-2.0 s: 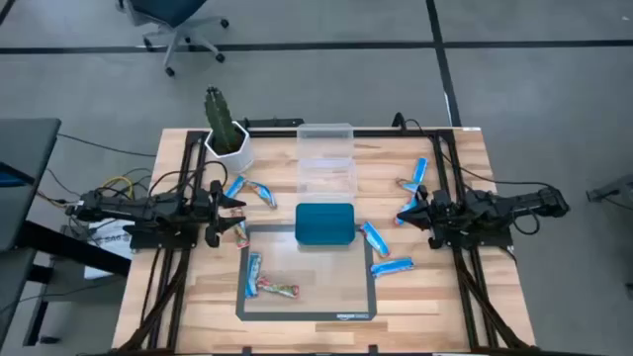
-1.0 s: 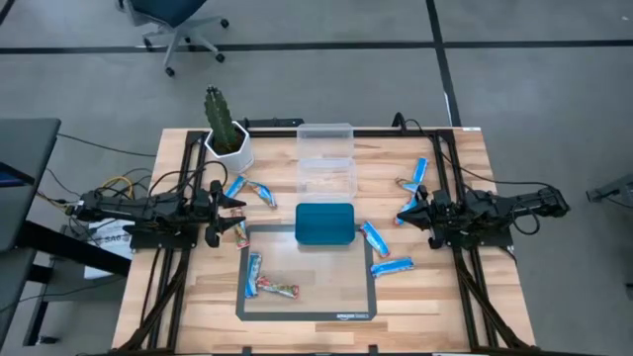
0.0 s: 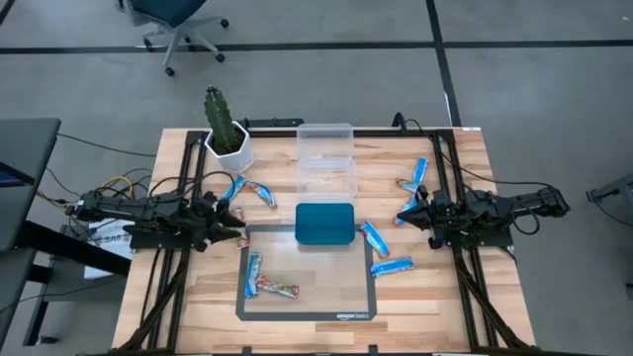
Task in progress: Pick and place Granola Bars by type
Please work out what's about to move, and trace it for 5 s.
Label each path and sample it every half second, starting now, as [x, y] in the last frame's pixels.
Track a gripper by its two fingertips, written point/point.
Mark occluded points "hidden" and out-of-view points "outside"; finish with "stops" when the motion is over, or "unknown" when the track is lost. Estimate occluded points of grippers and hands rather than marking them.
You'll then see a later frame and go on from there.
blue and silver granola bar: [261, 193] [261, 193] [261, 193] [261, 193] [261, 193] [261, 193] hidden [261, 193] [262, 193] [265, 193] [271, 183]
robot's left gripper: [245, 226]/[240, 235] [247, 220]/[244, 225] [250, 214]/[251, 219] [254, 193]/[262, 198] [264, 194]/[273, 199] [261, 197]/[271, 197] [263, 201]/[273, 200] [268, 198]/[279, 195] [269, 201]/[277, 199] [275, 201]/[277, 200] [284, 188]/[286, 187]

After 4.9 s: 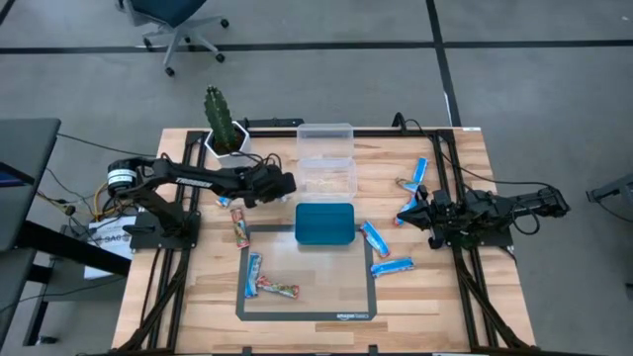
blue and silver granola bar: [271, 188] [274, 161] [291, 125] [310, 120] [318, 130] [319, 147] stops
robot's left gripper: [284, 192]/[286, 191] [283, 161]/[285, 160] [308, 131]/[310, 131] [328, 128]/[330, 129] [322, 126]/[327, 130] [321, 133]/[327, 138] [310, 147]/[316, 150] [283, 163]/[289, 166] [243, 182]/[250, 184] [225, 192]/[231, 194] [222, 193]/[232, 197]

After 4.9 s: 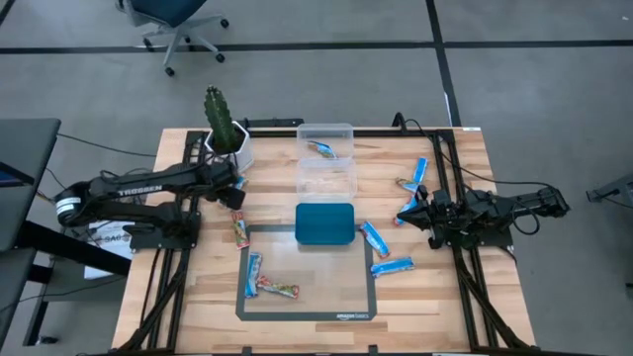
blue granola bar: [231, 191] [231, 191] [231, 191] [232, 191] [236, 190] [240, 177] [239, 163] [252, 157] [293, 134] [315, 126] [321, 127]
robot's left gripper: [221, 192]/[230, 196] [225, 195]/[235, 200] [225, 196]/[233, 202] [228, 198]/[232, 200] [232, 196]/[234, 198] [240, 189]/[243, 190] [238, 171]/[240, 172] [254, 167]/[256, 169] [290, 145]/[292, 147] [312, 131]/[314, 134] [308, 138]/[310, 141]

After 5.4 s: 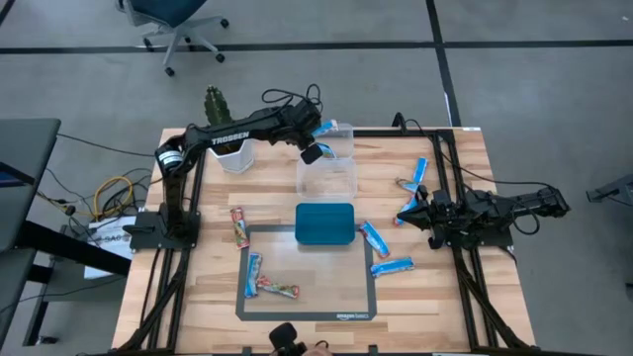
blue granola bar: [319, 131] [318, 136] [318, 148] stops
robot's left gripper: [309, 135]/[310, 138] [307, 130]/[312, 137] [304, 137]/[309, 143] [289, 151]/[295, 156] [273, 178]/[278, 182] [264, 202]/[266, 206] [262, 216]/[262, 221] [251, 212]/[250, 219] [244, 204]/[242, 212] [248, 208]/[247, 216] [248, 207]/[247, 216]

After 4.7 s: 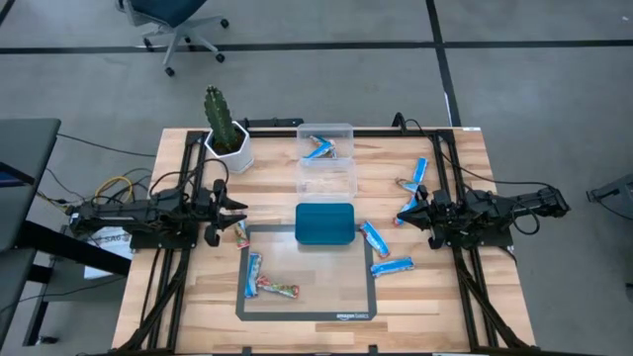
blue and silver granola bar: [411, 187] [411, 187] [411, 187] [411, 187] [411, 187] [411, 187] [411, 187] [411, 187] [408, 187] [404, 188] [377, 166]
robot's right gripper: [398, 216]/[398, 216] [398, 216]/[398, 216] [398, 215]/[398, 215] [400, 207]/[400, 207] [400, 185]/[400, 185] [402, 174]/[403, 172] [401, 184]/[405, 179] [401, 187]/[407, 179] [403, 188]/[407, 183] [400, 185]/[402, 183] [369, 160]/[371, 159]

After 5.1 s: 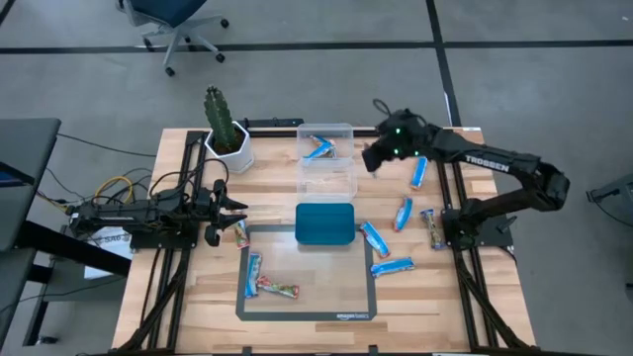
blue and silver granola bar: [371, 160] [346, 134] [331, 128] [322, 123] [321, 132] [319, 146] stops
robot's right gripper: [361, 152]/[363, 151] [340, 129]/[341, 127] [320, 122]/[322, 120] [319, 118]/[321, 116] [319, 122]/[324, 117] [340, 132]/[347, 125] [385, 144]/[395, 139] [412, 165]/[423, 164] [414, 172]/[425, 174] [414, 169]/[425, 172] [409, 177]/[419, 178]

